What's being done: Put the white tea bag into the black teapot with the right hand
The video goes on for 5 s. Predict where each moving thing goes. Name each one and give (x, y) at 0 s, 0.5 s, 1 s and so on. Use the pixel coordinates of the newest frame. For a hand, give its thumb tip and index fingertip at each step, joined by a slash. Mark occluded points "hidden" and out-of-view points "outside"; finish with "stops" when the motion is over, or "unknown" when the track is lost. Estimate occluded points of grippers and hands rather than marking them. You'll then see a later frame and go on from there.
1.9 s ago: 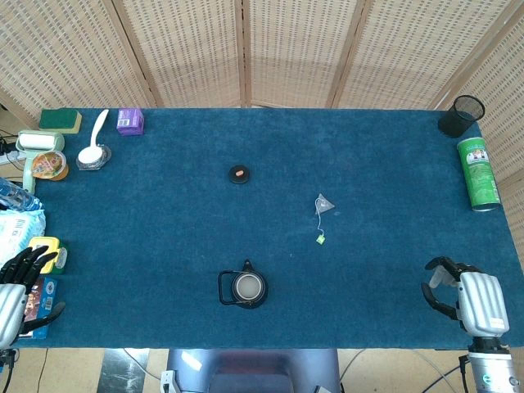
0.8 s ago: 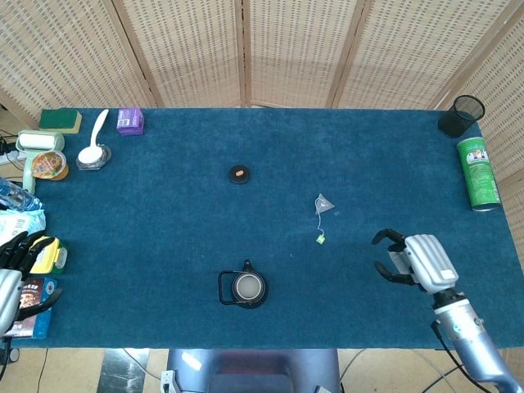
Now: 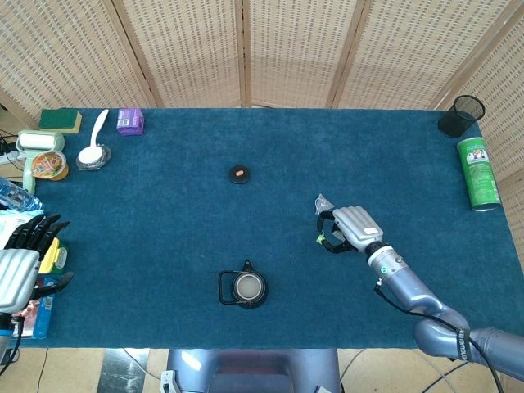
left robot hand: (72, 273)/(69, 223) (73, 274)/(70, 223) (74, 276)/(71, 225) (70, 277)/(67, 227) (67, 278)/(64, 228) (64, 278)/(61, 228) (62, 279)/(58, 228) stops
right robot hand: (322, 241)/(319, 230) (323, 241)/(320, 233) (323, 241)/(321, 234) (323, 241)/(321, 234) (323, 241)/(320, 235) (320, 242)/(319, 236) (318, 242)/(317, 238) (316, 242)/(316, 239) (317, 242)/(317, 240) stops

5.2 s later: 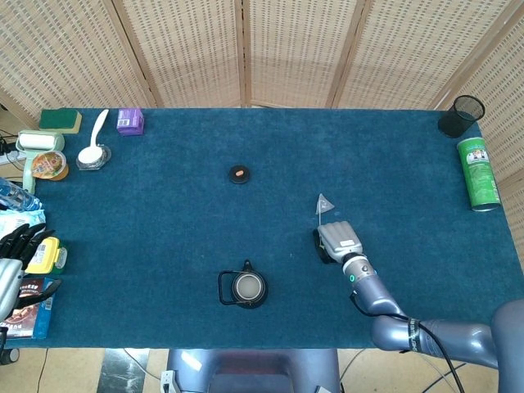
white tea bag: (324, 205) (325, 206) (327, 210) (292, 264) (316, 242) (272, 291) (271, 288) (258, 300) (264, 301) (250, 305) (248, 291)
left robot hand: (60, 281)/(54, 231) (58, 282)/(53, 232) (60, 283)/(55, 233) (61, 288)/(56, 238) (57, 294)/(51, 243) (52, 298)/(45, 246) (52, 301)/(46, 251) (51, 304)/(45, 254) (49, 305)/(43, 256) (47, 307)/(41, 257) (45, 308)/(40, 258)
right robot hand: (318, 245)/(317, 242) (320, 237)/(319, 233) (314, 236)/(313, 232) (317, 233)/(314, 230) (310, 243)/(306, 242) (296, 261)/(291, 260) (282, 278)/(277, 277) (271, 286)/(266, 285) (264, 286)/(259, 285) (254, 284)/(250, 282) (251, 279)/(246, 277)

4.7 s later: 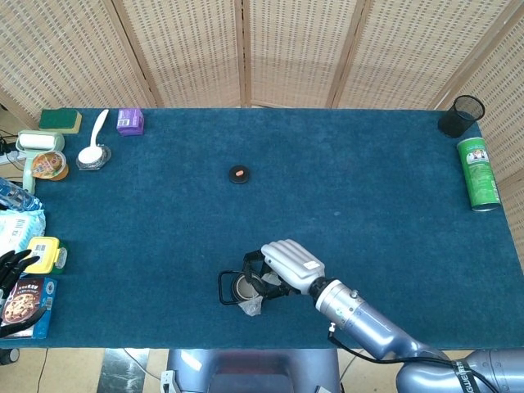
white tea bag: (251, 305) (246, 281) (247, 285) stops
left robot hand: (45, 308)/(39, 258) (46, 308)/(40, 259) (45, 309)/(39, 260) (45, 309)/(39, 260) (51, 307)/(47, 258) (56, 307)/(53, 257) (57, 305)/(55, 255) (56, 303)/(53, 253) (53, 301)/(50, 251) stops
right robot hand: (252, 281)/(248, 279) (249, 277)/(245, 276) (244, 283)/(240, 281) (249, 282)/(245, 281) (273, 276)/(270, 274) (288, 270)/(285, 268) (296, 262)/(287, 252) (299, 266)/(283, 250) (291, 286)/(272, 269) (281, 298)/(260, 280) (275, 302)/(253, 285)

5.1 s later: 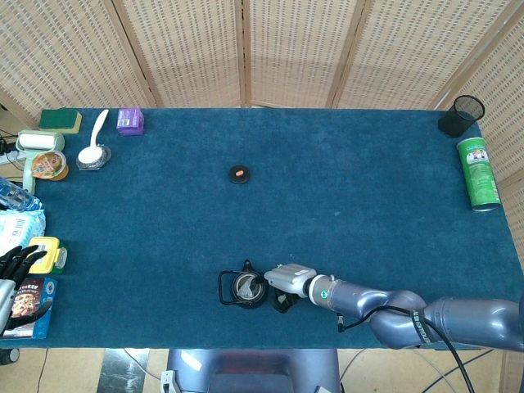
right robot hand: (274, 303)/(251, 286) (272, 305)/(250, 287) (268, 305)/(248, 287) (272, 301)/(253, 281) (269, 303)/(246, 287) (273, 300)/(250, 281) (276, 279)/(256, 263) (298, 242)/(282, 225) (340, 223)/(329, 201) (372, 231)/(368, 198) (415, 248)/(417, 214)

